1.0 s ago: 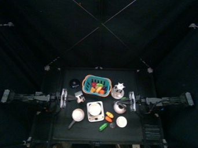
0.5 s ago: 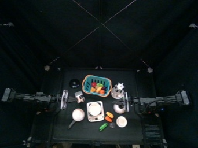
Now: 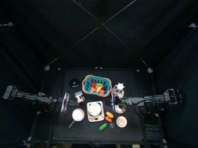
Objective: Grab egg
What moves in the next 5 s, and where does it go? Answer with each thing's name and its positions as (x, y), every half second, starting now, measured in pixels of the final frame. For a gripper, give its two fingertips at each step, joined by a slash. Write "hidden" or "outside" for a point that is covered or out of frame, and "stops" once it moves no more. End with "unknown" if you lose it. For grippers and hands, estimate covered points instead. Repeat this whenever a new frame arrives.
left gripper: (79, 104)/(79, 105) (78, 103)/(78, 104) (76, 102)/(76, 103) stops
right gripper: (105, 104)/(105, 103) (98, 108)/(98, 104) (92, 112)/(92, 105) (90, 114)/(89, 106) (90, 114)/(90, 105) (91, 114)/(90, 105) (91, 114)/(91, 106) (91, 113)/(91, 107) (91, 111)/(91, 109) (90, 110)/(90, 108) (90, 112)/(90, 107)

